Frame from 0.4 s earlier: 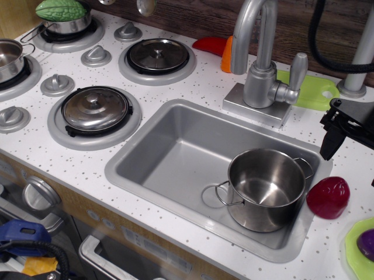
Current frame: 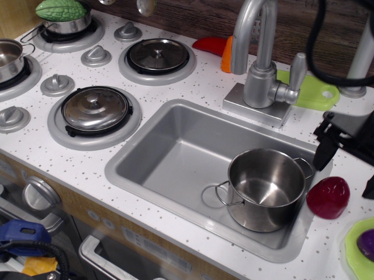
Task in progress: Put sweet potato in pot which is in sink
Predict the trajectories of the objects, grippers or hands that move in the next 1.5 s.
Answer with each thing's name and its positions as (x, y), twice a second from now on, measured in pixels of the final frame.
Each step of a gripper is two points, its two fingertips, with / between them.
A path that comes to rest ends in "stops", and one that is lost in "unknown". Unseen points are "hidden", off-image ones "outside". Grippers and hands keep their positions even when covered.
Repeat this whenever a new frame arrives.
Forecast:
dark red toy sweet potato: (328, 198) (320, 192) (310, 181) (294, 161)
black robot gripper: (318, 170)/(366, 198) (294, 191)/(338, 215) (284, 188)/(321, 208) (267, 164)/(301, 187)

